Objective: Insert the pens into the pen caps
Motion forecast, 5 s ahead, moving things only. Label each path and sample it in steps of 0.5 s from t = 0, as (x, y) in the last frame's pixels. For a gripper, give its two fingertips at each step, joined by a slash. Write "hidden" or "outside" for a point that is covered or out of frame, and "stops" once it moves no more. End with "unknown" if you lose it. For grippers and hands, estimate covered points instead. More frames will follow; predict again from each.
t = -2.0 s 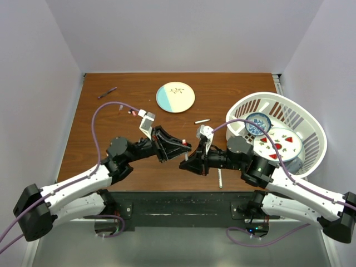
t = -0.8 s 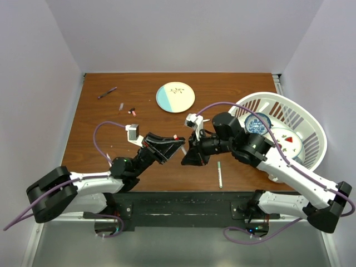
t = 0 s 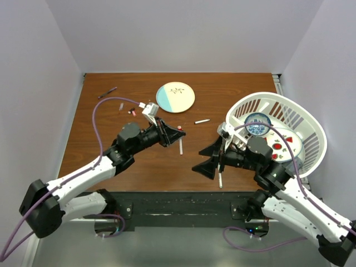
white pen with red cap: (181, 140) (174, 162) (176, 164) stops
white pen with green cap: (220, 175) (220, 175) (220, 175) (218, 174) (203, 171) (192, 167) stops
white marker with pink tip: hidden (111, 164) (111, 164) hidden (111, 164) (111, 164) (115, 159) (136, 149) (159, 147) (163, 149) (162, 149)
robot's left gripper: (184, 132)/(185, 133) (175, 154)/(177, 154) (165, 150)/(177, 148) (127, 147)/(142, 138) (108, 161)/(122, 148) (104, 168)/(117, 157) (110, 158)/(112, 156) (129, 150)/(129, 150) (162, 143)/(162, 143) stops
robot's right gripper: (192, 167)/(198, 153) (199, 160)/(213, 154) (210, 162)/(223, 161) (211, 168)/(222, 168) (201, 163)/(203, 163) (186, 156)/(193, 157) (189, 149)/(197, 150) (180, 157)/(193, 153) (168, 156)/(174, 152) (163, 154)/(165, 151) (158, 156)/(158, 156)

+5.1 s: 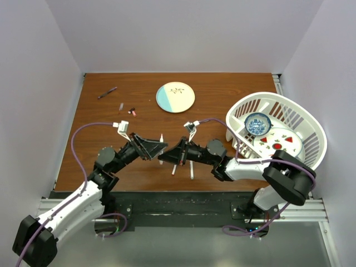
white marker with pink tip: (161, 149) (179, 148) (191, 150) (194, 150) (195, 150) (196, 150) (196, 151) (195, 153) (187, 160) (176, 163) (169, 162)
pink pen cap: (134, 113) (134, 113) hidden (134, 113) (134, 113) (134, 113) (133, 118) (136, 129) (155, 137) (166, 142) (166, 141)
robot's left gripper: (161, 141)/(167, 143) (140, 116)/(155, 114) (127, 115)/(137, 110) (134, 113)/(141, 110) (128, 112)/(135, 109) (129, 116)/(135, 113) (129, 115)/(131, 114) (132, 129)/(133, 128) (157, 132)/(158, 132) (166, 139)/(166, 139) (166, 139)/(166, 139)
robot's right gripper: (158, 157)/(158, 156) (176, 156)/(177, 155) (188, 157)/(189, 157) (191, 157)/(192, 157) (191, 157)/(192, 157) (193, 157)/(194, 156) (194, 157)/(194, 157) (193, 160)/(194, 160) (186, 170)/(187, 169) (174, 171)/(175, 170) (165, 170)/(166, 169)

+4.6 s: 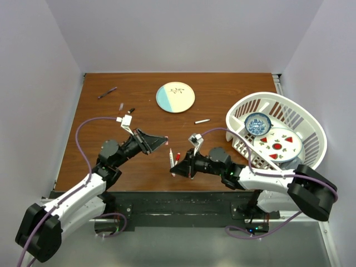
white marker with pink tip: (172, 162) (168, 162) (166, 162) (166, 161) (166, 157) (166, 154) (165, 154) (165, 154) (165, 154) (168, 157) (170, 160)
robot's left gripper: (166, 138)/(166, 138) (165, 138)/(166, 139) (165, 139)/(165, 139) (164, 143)/(165, 143) (163, 144)/(164, 145) (166, 150)/(168, 153) (169, 150)/(169, 150) (169, 149)/(169, 149) (168, 147)/(169, 151) (168, 139)/(171, 146) (169, 138)/(171, 143)
robot's right gripper: (170, 170)/(171, 169) (165, 170)/(165, 170) (164, 170)/(165, 169) (164, 168)/(165, 168) (164, 166)/(164, 166) (164, 161)/(164, 160) (163, 164)/(163, 163) (160, 166)/(162, 163) (159, 166)/(160, 165) (163, 171)/(163, 170) (165, 173)/(165, 171)

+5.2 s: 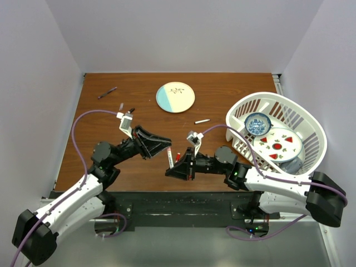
white marker with pink tip: (171, 162) (168, 162) (162, 160) (160, 156) (157, 151) (154, 146) (152, 141) (155, 144) (168, 154) (161, 159) (163, 161)
pink pen cap: (169, 148) (164, 148) (157, 147) (153, 145) (150, 141) (148, 135) (144, 131) (151, 132) (171, 142) (163, 148) (164, 151)
robot's left gripper: (170, 140)/(171, 141) (167, 148)/(167, 149) (160, 143)/(159, 144) (156, 141)/(156, 141) (152, 137)/(152, 137) (151, 131)/(151, 131) (145, 126)/(145, 127) (155, 126)/(155, 126) (171, 132)/(171, 132) (162, 144)/(162, 144) (160, 129)/(170, 129)
robot's right gripper: (165, 174)/(166, 172) (166, 177)/(167, 176) (160, 171)/(161, 169) (159, 167)/(160, 166) (157, 163)/(158, 161) (153, 158)/(153, 157) (151, 151)/(151, 150) (156, 153)/(156, 152) (185, 154)/(194, 144) (192, 156)/(204, 148) (197, 155)/(210, 149)

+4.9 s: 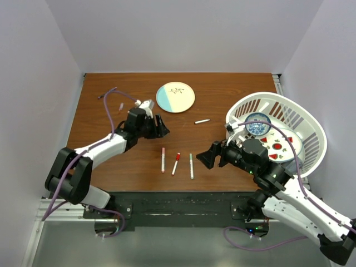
thin white pen with black end: (202, 121) (202, 121) (202, 121) (202, 122) (202, 122) (200, 128) (196, 135) (192, 140) (192, 138) (193, 138) (193, 143)
robot's left gripper: (159, 132)/(169, 131) (186, 108)/(194, 111) (197, 113)/(204, 117) (197, 116)/(203, 120) (201, 122)/(203, 123) (198, 132)/(198, 132) (197, 141)/(197, 141) (191, 139)/(191, 139) stops
robot's right gripper: (197, 155)/(210, 149) (208, 149)/(222, 142) (217, 148)/(232, 141) (221, 147)/(236, 141) (223, 148)/(237, 142) (222, 149)/(235, 143) (203, 152)/(213, 149) (196, 149)/(200, 148) (189, 145)/(192, 144) (187, 146)/(189, 145) (188, 150)/(188, 150)

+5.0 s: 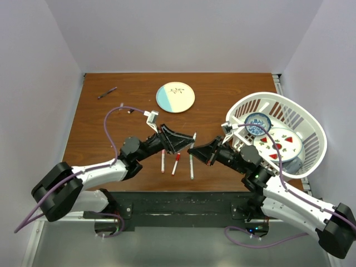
thin white pen with black end: (193, 143) (191, 149) (190, 151) (190, 151) (195, 150) (204, 152) (205, 153) (204, 153) (206, 154) (207, 155) (208, 156)
robot's left gripper: (192, 137)/(194, 139) (195, 137)/(197, 139) (196, 141)/(196, 141) (195, 142)/(195, 142) (183, 130)/(190, 135) (131, 102)/(146, 102) (113, 106)/(124, 104) (123, 103)/(133, 103) (131, 108)/(140, 108) (136, 111)/(145, 111) (131, 106)/(140, 106)
robot's right gripper: (188, 150)/(188, 150) (187, 156)/(187, 155) (186, 157)/(188, 154) (184, 154)/(184, 154) (188, 154)/(189, 153) (197, 155)/(197, 155) (198, 156)/(198, 156) (198, 156)/(198, 156) (198, 157)/(199, 157) (200, 158)/(200, 158) (202, 159)/(202, 159)

